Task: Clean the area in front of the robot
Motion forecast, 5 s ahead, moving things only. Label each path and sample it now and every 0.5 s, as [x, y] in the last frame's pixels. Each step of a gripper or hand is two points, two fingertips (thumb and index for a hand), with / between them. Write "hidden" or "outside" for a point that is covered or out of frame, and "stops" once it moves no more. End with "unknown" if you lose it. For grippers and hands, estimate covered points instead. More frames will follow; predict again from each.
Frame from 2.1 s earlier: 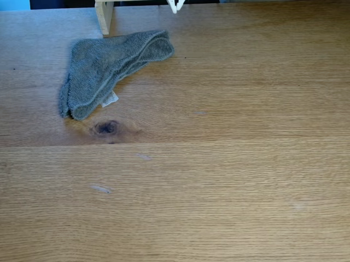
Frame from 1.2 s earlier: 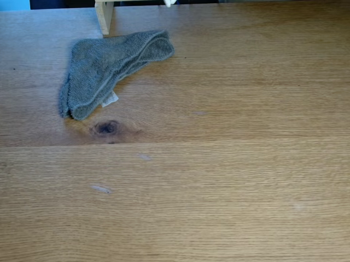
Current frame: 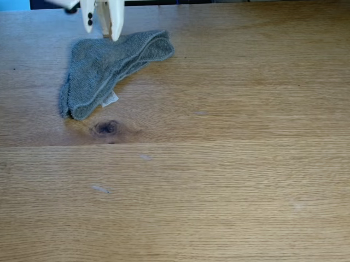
gray cloth: [107, 68] [107, 68] [102, 71] [101, 70] [129, 74] [175, 81] [221, 88] [212, 105] [176, 121] [220, 106] [204, 122]
white robot gripper: [89, 32]/[115, 40] [91, 57]/[126, 64] [87, 59]/[104, 65] [86, 53]/[99, 58] [111, 57]/[126, 59] [157, 69]/[172, 66] [202, 81]/[218, 73] [193, 100]/[207, 91] [154, 113]/[171, 110] [204, 104]/[220, 99] [184, 118]/[200, 112]
human hand: outside [305, 7]/[312, 17] [306, 12]/[314, 27] outside outside outside outside outside outside outside outside

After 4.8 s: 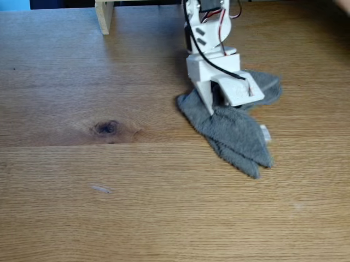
gray cloth: [230, 118] [164, 129] [116, 107] [71, 91] [73, 116] [139, 146] [132, 159] [137, 134] [171, 158] [144, 160] [100, 153]
white robot gripper: [212, 115]/[227, 106] [142, 123]/[159, 120] [96, 86]/[115, 91] [53, 59]/[72, 71] [60, 89]/[77, 98] [119, 137]/[137, 132] [112, 152]/[131, 148] [117, 130]/[136, 129] [154, 152]/[171, 144] [126, 148]/[146, 142] [80, 134]/[105, 133]

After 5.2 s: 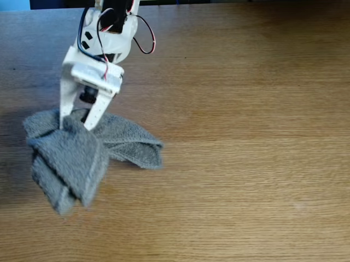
gray cloth: [82, 151] [101, 162] [108, 168] [85, 166] [75, 164] [75, 164] [74, 163] [88, 163] [112, 165] [136, 166] [146, 157]
white robot gripper: [62, 129]/[88, 129] [81, 146]/[104, 143] [89, 152]/[111, 147] [67, 151]/[87, 146] [57, 149]/[78, 144] [57, 149]/[77, 143] [57, 149]/[77, 142] [72, 151]/[90, 143] [97, 155]/[112, 144] [122, 159]/[134, 146] [126, 143]/[144, 137]
human hand: outside outside [337, 72]/[343, 94] [334, 70]/[341, 94] [336, 72]/[340, 97] [321, 60]/[324, 85] [306, 48]/[309, 73] outside outside outside outside

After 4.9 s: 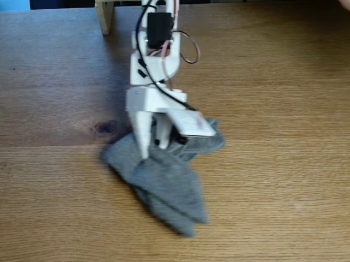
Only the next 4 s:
gray cloth: [164, 169] [72, 106] [62, 34] [74, 46] [85, 57] [90, 62] stops
white robot gripper: [145, 158]/[163, 148] [51, 83]/[67, 92] [45, 13]/[60, 22] [54, 22]/[76, 33] [63, 31]/[92, 43] [72, 35]/[100, 46] [147, 37]/[152, 34] [182, 28]/[186, 24] [179, 11]/[182, 7]

